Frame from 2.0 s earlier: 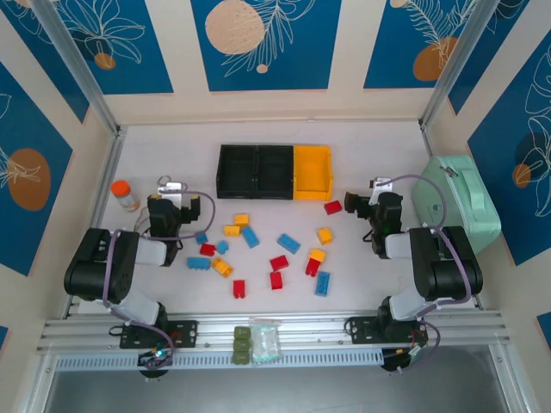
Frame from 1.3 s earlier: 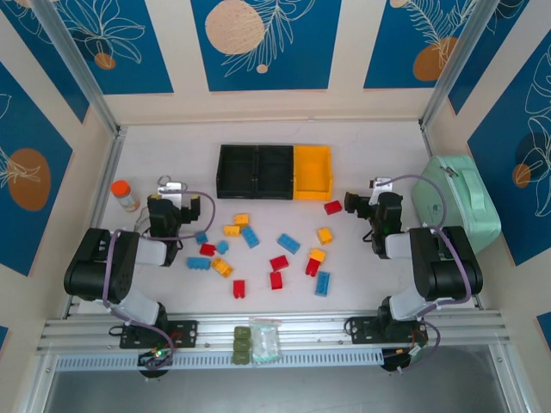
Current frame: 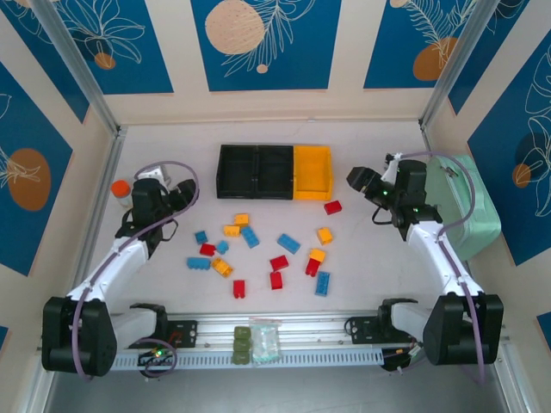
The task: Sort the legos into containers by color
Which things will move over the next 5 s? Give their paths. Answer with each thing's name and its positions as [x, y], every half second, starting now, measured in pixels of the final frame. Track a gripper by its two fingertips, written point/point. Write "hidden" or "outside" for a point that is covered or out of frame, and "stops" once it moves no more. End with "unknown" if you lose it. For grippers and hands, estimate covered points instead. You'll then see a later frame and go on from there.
long blue lego brick: [288, 244] [288, 244] [288, 244] [290, 245] [299, 220] [307, 195] [312, 180] stops
robot's left gripper: [172, 192]/[191, 184] [204, 227]/[215, 222] [212, 249]/[225, 242] [214, 252]/[227, 246] [223, 249]/[236, 243] [240, 239]/[253, 234] [240, 238]/[253, 233] [236, 237]/[250, 233] [233, 240]/[248, 236] [256, 238]/[271, 235] [268, 244]/[283, 243]
robot's right gripper: [351, 175]/[364, 184] [301, 215]/[319, 217] [283, 241]/[302, 236] [285, 243]/[295, 239] [290, 212]/[298, 210] [309, 174]/[317, 175] [310, 176]/[318, 177] [307, 175]/[321, 176] [309, 186]/[325, 187] [321, 223]/[341, 224] [318, 236]/[334, 235]

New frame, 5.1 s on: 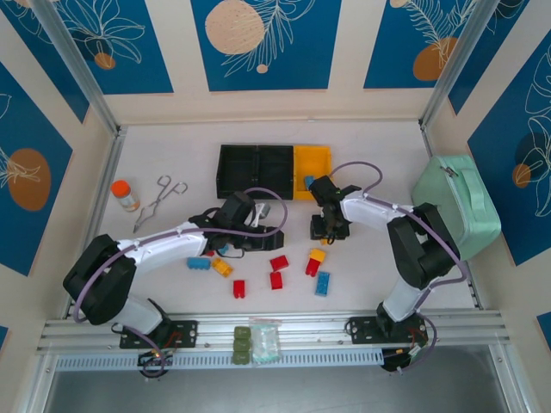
yellow lego brick: [326, 237] [312, 216] [295, 195] [274, 183] stops
red lego brick: [238, 289] [238, 289] [238, 289] [238, 289] [238, 289] [238, 289] [238, 289] [238, 288] [238, 286] [239, 248] [239, 207]
robot's left gripper: [268, 244]/[283, 243] [264, 241]/[279, 240] [234, 233]/[250, 229] [216, 237]/[232, 231] [213, 243]/[229, 236] [212, 247]/[228, 240] [218, 258]/[234, 254] [226, 282]/[245, 282] [237, 283]/[245, 284] [237, 249]/[245, 249] [236, 206]/[244, 205]
robot's right gripper: [319, 237]/[333, 236] [314, 223]/[323, 222] [287, 195]/[296, 194] [271, 182]/[280, 181] [271, 182]/[284, 181] [271, 181]/[285, 180] [283, 203]/[298, 203] [299, 255]/[314, 254] [299, 262]/[313, 262] [295, 260]/[310, 260] [289, 245]/[304, 246]

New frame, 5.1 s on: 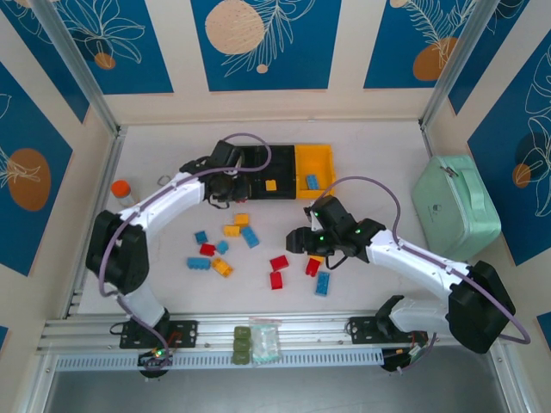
red lego brick: [239, 196] [241, 182] [245, 183] stops
yellow lego brick: [317, 255] [317, 255] [317, 255] [317, 255] [317, 255] [317, 255] [302, 224] [287, 194] [283, 181] stops
robot's left gripper: [236, 194]/[244, 193] [237, 176]/[244, 175] [234, 178]/[246, 177] [228, 183]/[242, 182] [232, 227]/[246, 226] [232, 239]/[246, 238] [230, 243]/[244, 240] [226, 245]/[239, 242] [225, 246]/[238, 243] [224, 248]/[237, 244] [219, 247]/[234, 244]
robot's right gripper: [289, 245]/[304, 246] [291, 243]/[306, 245] [295, 240]/[311, 242] [314, 231]/[332, 237] [313, 243]/[335, 249] [312, 250]/[325, 254] [300, 220]/[312, 223] [282, 186]/[293, 188] [279, 175]/[290, 176] [277, 175]/[291, 175] [274, 178]/[288, 178]

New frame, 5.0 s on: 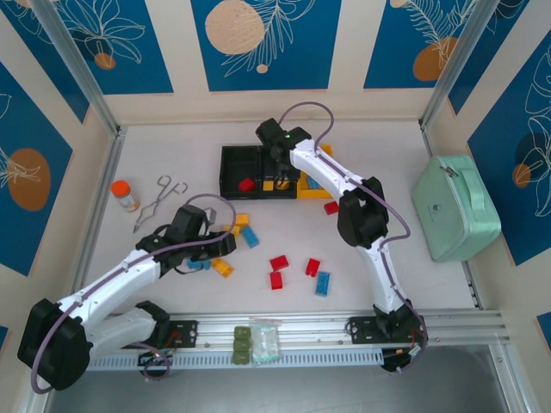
small blue lego brick: hidden hidden hidden [223, 245] [225, 242] hidden hidden hidden [323, 183] stops
robot's left gripper: [219, 247]/[234, 244] [216, 247]/[231, 243] [217, 240]/[233, 240] [222, 246]/[229, 247] [233, 231]/[237, 232] [275, 193]/[279, 194] [310, 174]/[313, 174] [319, 174]/[323, 175] [317, 175]/[327, 176] [307, 174]/[319, 176] [272, 208]/[285, 211]
robot's right gripper: [274, 178]/[288, 178] [284, 195]/[299, 195] [314, 236]/[329, 238] [319, 240]/[334, 244] [320, 240]/[335, 244] [331, 246]/[345, 252] [333, 251]/[347, 257] [335, 251]/[348, 258] [337, 251]/[350, 258] [337, 245]/[355, 252] [327, 218]/[351, 220]

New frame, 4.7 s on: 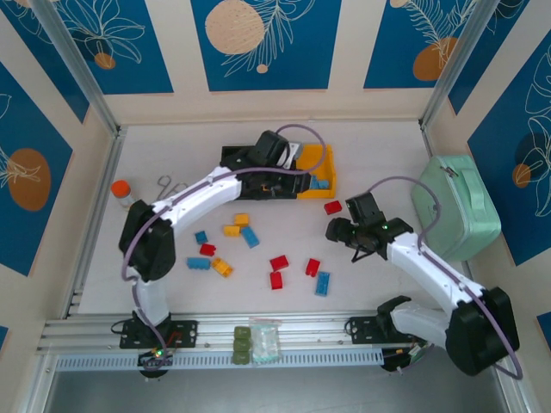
red lego brick: [332, 207] [332, 207] hidden hidden hidden hidden hidden hidden hidden [233, 185] [232, 185]
robot's left gripper: [296, 182]/[308, 184] [255, 218]/[269, 220] [239, 223]/[254, 223] [236, 226]/[251, 226] [236, 225]/[251, 225] [235, 226]/[250, 225] [209, 233]/[227, 228] [190, 245]/[209, 238] [188, 249]/[207, 241] stops
robot's right gripper: [334, 232]/[355, 238] [328, 202]/[352, 204] [323, 200]/[346, 202] [318, 210]/[337, 211] [323, 211]/[335, 211] [323, 216]/[336, 216] [278, 194]/[291, 193] [238, 182]/[250, 180] [233, 185]/[244, 183] [230, 182]/[246, 179] [241, 183]/[258, 179]

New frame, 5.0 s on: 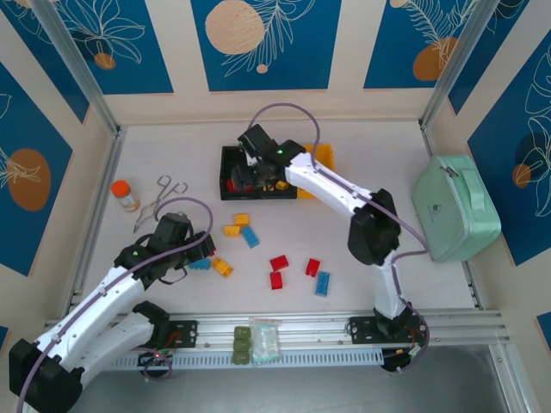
robot's left gripper: [187, 250]/[207, 243] [186, 246]/[207, 238] [191, 236]/[209, 231] [198, 233]/[205, 231] [208, 215]/[215, 213] [255, 185]/[262, 185] [300, 169]/[307, 169] [312, 169]/[319, 170] [308, 171]/[320, 173] [304, 172]/[319, 174] [273, 197]/[289, 198]
robot's right gripper: [241, 183]/[258, 179] [269, 220]/[286, 216] [274, 247]/[290, 243] [271, 247]/[287, 242] [283, 236]/[298, 233] [318, 235]/[334, 237] [334, 239]/[350, 244] [337, 240]/[352, 245] [337, 241]/[352, 246] [336, 253]/[354, 259] [323, 276]/[344, 280]

